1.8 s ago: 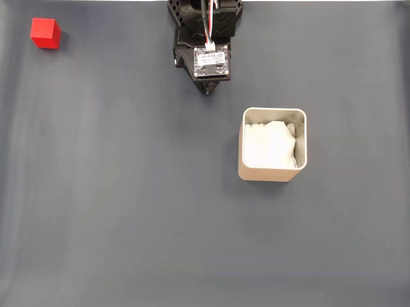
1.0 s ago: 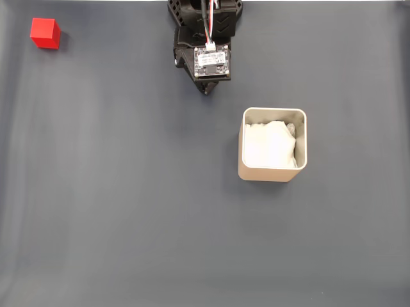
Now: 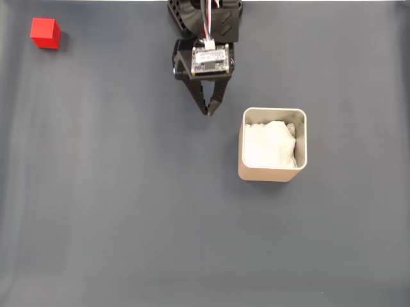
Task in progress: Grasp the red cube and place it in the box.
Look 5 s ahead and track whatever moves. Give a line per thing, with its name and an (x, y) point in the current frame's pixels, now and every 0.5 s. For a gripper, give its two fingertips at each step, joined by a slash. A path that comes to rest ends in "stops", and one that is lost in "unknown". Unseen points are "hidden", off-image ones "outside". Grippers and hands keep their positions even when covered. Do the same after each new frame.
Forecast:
black robot gripper: (206, 114)/(210, 115) (160, 114)/(165, 117) (115, 114)/(119, 118) (49, 93)/(51, 98) (38, 55)/(39, 60) (26, 29)/(27, 34) (32, 16)/(34, 21) (44, 13)/(44, 29) (50, 13)/(49, 48) (51, 14)/(49, 61) (44, 18)/(40, 63)

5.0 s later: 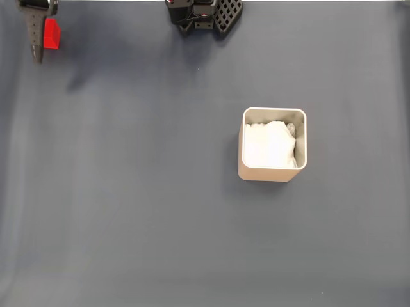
red cube: (45, 33) (45, 33) (45, 33) (45, 33) (45, 33) (45, 33) (47, 33) (52, 38) (54, 57) (69, 95) (119, 119)
black robot gripper: (44, 18)/(40, 63) (45, 22)/(39, 67) (45, 26)/(37, 68) (44, 28)/(35, 70) (44, 29)/(32, 72) (45, 30)/(34, 73) (47, 29)/(46, 49) (52, 35)/(54, 55) (53, 54)/(61, 74) (64, 92)/(82, 110) (107, 119)/(137, 131)

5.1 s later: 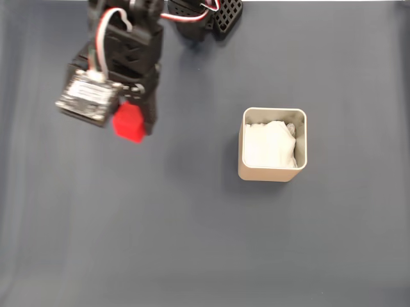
red cube: (130, 123) (183, 129) (220, 127) (252, 125) (271, 123) (270, 128) (271, 140) (270, 147) (266, 145) stops
black robot gripper: (117, 124)/(149, 134) (168, 133)/(202, 135) (205, 133)/(238, 128) (237, 132)/(269, 122) (255, 133)/(287, 117) (254, 138)/(286, 122) (254, 141)/(297, 119) (254, 143)/(315, 106) (253, 146)/(320, 103) (239, 150)/(282, 127) (204, 143)/(209, 143)

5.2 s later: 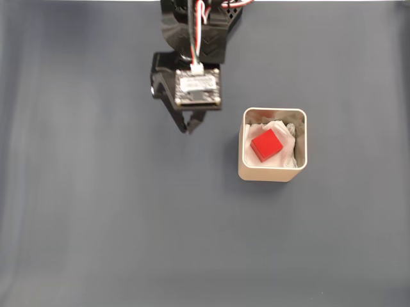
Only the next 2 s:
black robot gripper: (184, 132)/(190, 134) (188, 113)/(193, 115) (198, 105)/(202, 106) (200, 100)/(203, 101) (200, 94)/(203, 95)

